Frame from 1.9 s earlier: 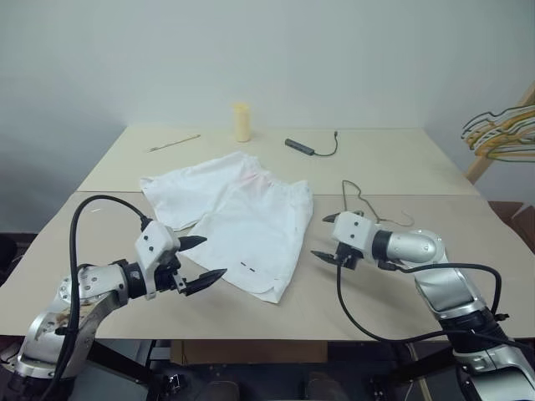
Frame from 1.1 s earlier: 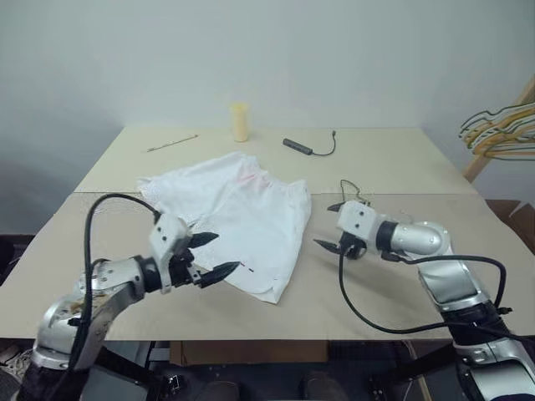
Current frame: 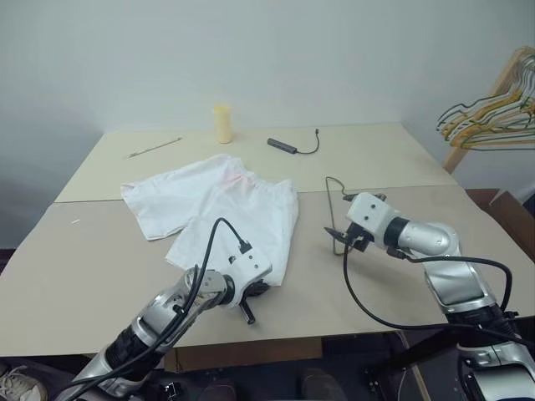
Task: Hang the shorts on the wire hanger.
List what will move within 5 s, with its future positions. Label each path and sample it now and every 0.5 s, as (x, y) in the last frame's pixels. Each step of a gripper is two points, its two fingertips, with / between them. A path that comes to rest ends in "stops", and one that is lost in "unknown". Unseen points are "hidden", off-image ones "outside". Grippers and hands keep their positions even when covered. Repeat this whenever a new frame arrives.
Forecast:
white shorts: (221, 216) (201, 227) (197, 235) (196, 236) (200, 228) (217, 238) (220, 253) (215, 262) (211, 265) (206, 269) (198, 275)
green wire hanger: (349, 215) (344, 212) (346, 214) (346, 214) (345, 213) (332, 210) (336, 212) (337, 212) (336, 210) (341, 209) (328, 205)
left gripper: (267, 283)/(270, 287) (219, 305)/(222, 309) (197, 317)/(199, 324) (194, 320)/(195, 328) (190, 302)/(191, 308) (165, 305)/(166, 310) (154, 339)/(154, 346) (121, 317)/(138, 327) (184, 258)/(201, 289) (204, 249)/(219, 285) (212, 253)/(227, 291)
right gripper: (342, 198)/(324, 227) (310, 195)/(307, 226) (275, 206)/(283, 228) (274, 218)/(277, 225) (290, 219)/(292, 222) (305, 260)/(307, 263) (306, 279)/(308, 283) (319, 247)/(322, 279) (315, 237)/(309, 248) (346, 240)/(340, 244) (342, 226)/(324, 231)

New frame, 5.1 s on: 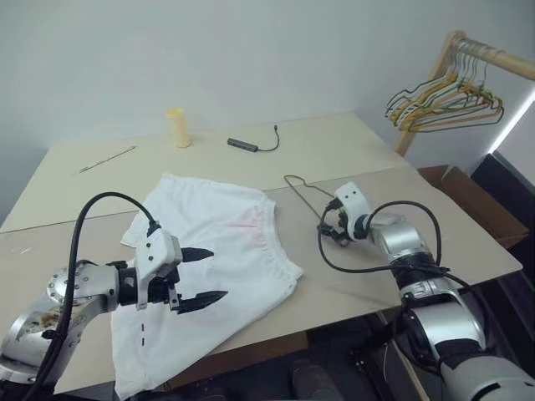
green wire hanger: (324, 204) (317, 205) (311, 208) (307, 189) (259, 175) (249, 169) (247, 163) (235, 149) (232, 140) (241, 144) (255, 145)
left gripper: (214, 254)/(228, 292) (222, 255)/(234, 295) (230, 251)/(242, 290) (237, 213)/(258, 230) (250, 172)/(256, 177) (242, 163)/(244, 166) (236, 158)/(238, 161) (219, 145)/(220, 149) (209, 136)/(211, 140) (219, 140)/(220, 145) (225, 171)/(230, 182)
right gripper: (339, 222)/(318, 227) (327, 222)/(314, 231) (325, 225)/(319, 229) (324, 216)/(320, 220) (285, 217)/(283, 221) (276, 216)/(274, 219) (282, 212)/(269, 230) (299, 218)/(289, 234) (292, 230)/(289, 243) (275, 231)/(271, 240) (279, 235)/(277, 238)

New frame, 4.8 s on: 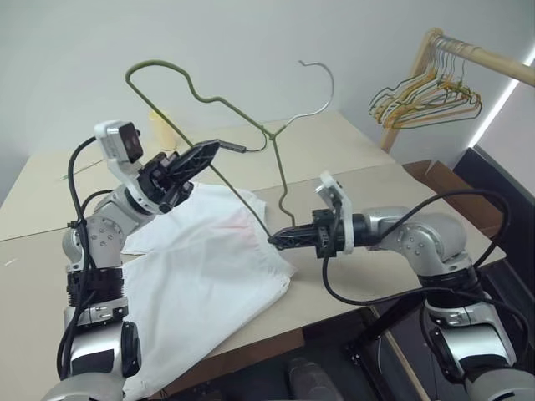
white shorts: (187, 279) (190, 278) (193, 278) (200, 274) (203, 271) (204, 271) (207, 269) (210, 267) (211, 267) (213, 265) (217, 263)
green wire hanger: (238, 145) (280, 144) (319, 201) (331, 233) (333, 231) (329, 233) (331, 228) (327, 225) (310, 226) (300, 223) (296, 212)
left gripper: (218, 140)/(220, 145) (235, 218)/(246, 239) (221, 234)/(232, 263) (218, 244)/(227, 277) (219, 248)/(229, 282) (222, 252)/(231, 286) (223, 257)/(233, 291) (225, 259)/(235, 294) (227, 262)/(236, 296) (227, 265)/(237, 300) (228, 267)/(238, 302)
right gripper: (269, 237)/(267, 241) (293, 231)/(291, 234) (340, 266)/(339, 270) (352, 283)/(351, 287) (352, 278)/(351, 282) (352, 277)/(352, 281) (357, 272)/(356, 276) (355, 270)/(355, 274) (342, 269)/(341, 274) (332, 264)/(332, 268) (324, 252)/(324, 257)

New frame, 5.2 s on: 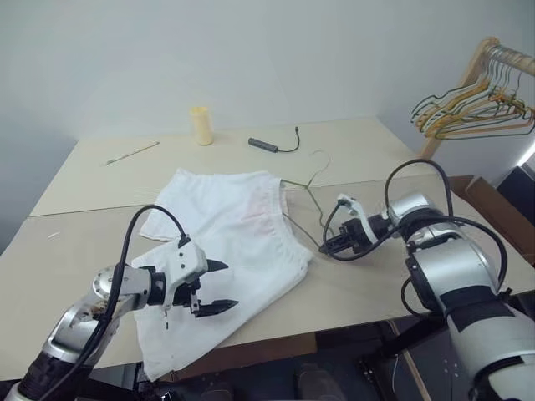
white shorts: (218, 261) (214, 252) (210, 243) (199, 246) (197, 251) (196, 254) (198, 252) (191, 253) (201, 251) (213, 249) (226, 248)
green wire hanger: (294, 206) (280, 189) (265, 173) (233, 181) (226, 191) (227, 194) (221, 180) (213, 174) (211, 178) (208, 181) (212, 193)
left gripper: (229, 267)/(239, 302) (207, 182)/(220, 224) (185, 97)/(200, 146) (183, 142)/(185, 180) (187, 166)/(190, 193) (186, 180)/(195, 195) (178, 170)/(188, 185) (171, 166)/(181, 181) (168, 171)/(180, 186) (166, 175)/(177, 190) (169, 184)/(178, 198)
right gripper: (320, 246)/(319, 251) (311, 231)/(310, 235) (302, 215)/(300, 219) (282, 216)/(280, 221) (279, 224)/(277, 228) (281, 225)/(279, 229) (310, 193)/(296, 217) (283, 221)/(268, 233) (284, 220)/(273, 229) (293, 221)/(290, 224) (303, 208)/(301, 211)

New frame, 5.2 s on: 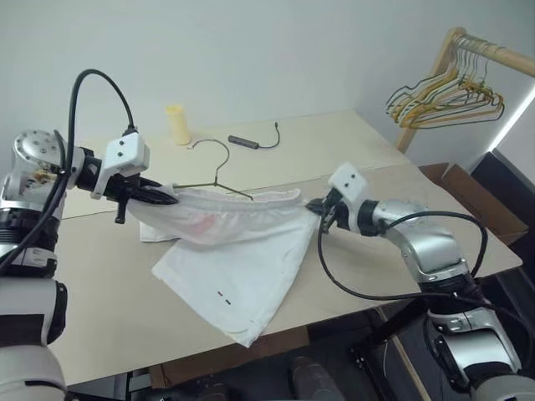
white shorts: (232, 247) (236, 240) (239, 241) (245, 246) (253, 249) (273, 244) (294, 239) (357, 226) (427, 208) (471, 205) (477, 205)
green wire hanger: (213, 198) (222, 193) (229, 191) (236, 193) (248, 197) (291, 186) (333, 176) (420, 167) (499, 150) hidden hidden
left gripper: (170, 188)/(179, 201) (180, 185)/(189, 198) (187, 184)/(196, 198) (193, 186)/(203, 201) (197, 184)/(208, 201) (198, 158)/(209, 183) (199, 131)/(211, 164) (209, 134)/(220, 170) (214, 140)/(224, 177) (209, 143)/(219, 181) (212, 146)/(224, 185)
right gripper: (308, 203)/(305, 206) (290, 185)/(288, 190) (283, 182)/(279, 194) (289, 185)/(280, 207) (296, 195)/(285, 213) (323, 195)/(316, 206) (351, 194)/(347, 199) (414, 177)/(411, 182) (481, 155)/(478, 159) outside outside

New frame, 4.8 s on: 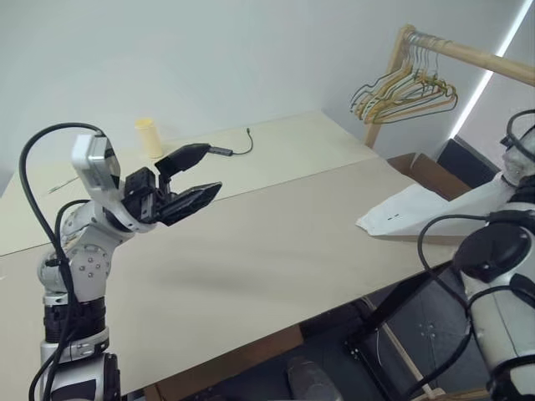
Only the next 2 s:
white shorts: (478, 205) (476, 206) (473, 206) (483, 217) (500, 234)
left gripper: (211, 145)/(222, 183) (215, 148)/(227, 187) (217, 146)/(228, 184) (200, 180)/(216, 212) (182, 216)/(203, 241)

